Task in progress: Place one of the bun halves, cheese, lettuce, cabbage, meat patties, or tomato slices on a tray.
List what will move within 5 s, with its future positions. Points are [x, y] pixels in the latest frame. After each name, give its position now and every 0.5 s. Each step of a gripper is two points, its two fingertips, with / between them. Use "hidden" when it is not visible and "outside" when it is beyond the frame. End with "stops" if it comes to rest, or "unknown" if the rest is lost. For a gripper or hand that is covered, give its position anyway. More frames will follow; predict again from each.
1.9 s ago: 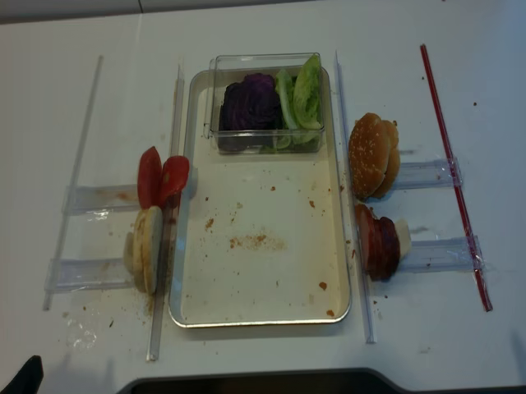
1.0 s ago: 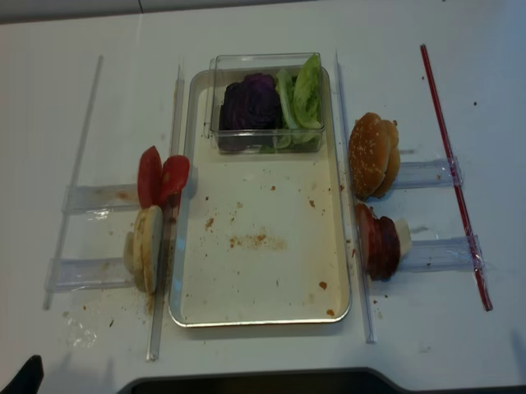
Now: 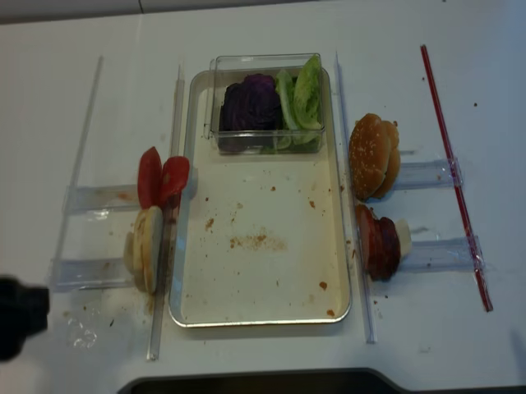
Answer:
pale flat bun half: [152, 250] [152, 250] [152, 250] [154, 250] [155, 250] [157, 250] [156, 250] [152, 249] [148, 241] [150, 225] [160, 214]
black robot gripper: [39, 330]/[47, 325] [47, 242]/[74, 235] [131, 233]/[152, 237] [137, 241]/[167, 243] [143, 249]/[181, 248] [147, 250]/[187, 248] [147, 247]/[186, 245] [142, 248]/[175, 247] [138, 239]/[154, 242] [139, 221]/[154, 223] [147, 210]/[161, 212]

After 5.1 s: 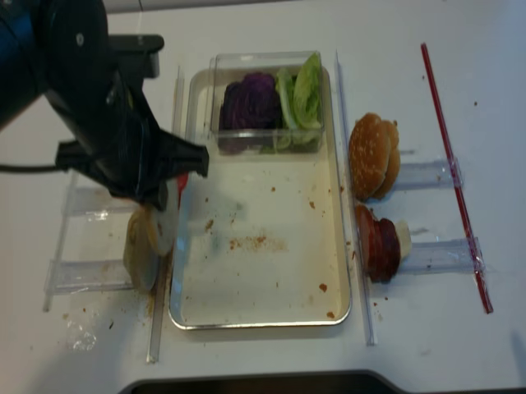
pale flat bun half: [163, 213] [211, 209] [244, 211] [256, 212] [268, 213] [273, 217] [275, 222] [278, 227] stops
black robot gripper: [149, 209]/[163, 211] [199, 211]/[212, 210] [230, 214]/[243, 212] [241, 214]/[254, 213] [252, 215]/[265, 213] [251, 219]/[269, 215] [247, 224]/[270, 217] [243, 228]/[269, 220] [227, 212]/[255, 207] [210, 182]/[239, 181] [173, 159]/[204, 159]

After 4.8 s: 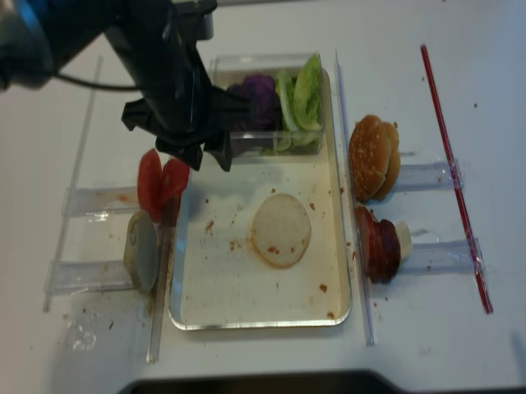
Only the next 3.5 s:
black robot gripper: [197, 170]/[228, 172] [137, 144]/[170, 144] [83, 186]/[115, 185] [49, 255]/[75, 245] [41, 297]/[59, 292] [33, 340]/[43, 339] [29, 361]/[35, 361] [29, 358]/[35, 359]

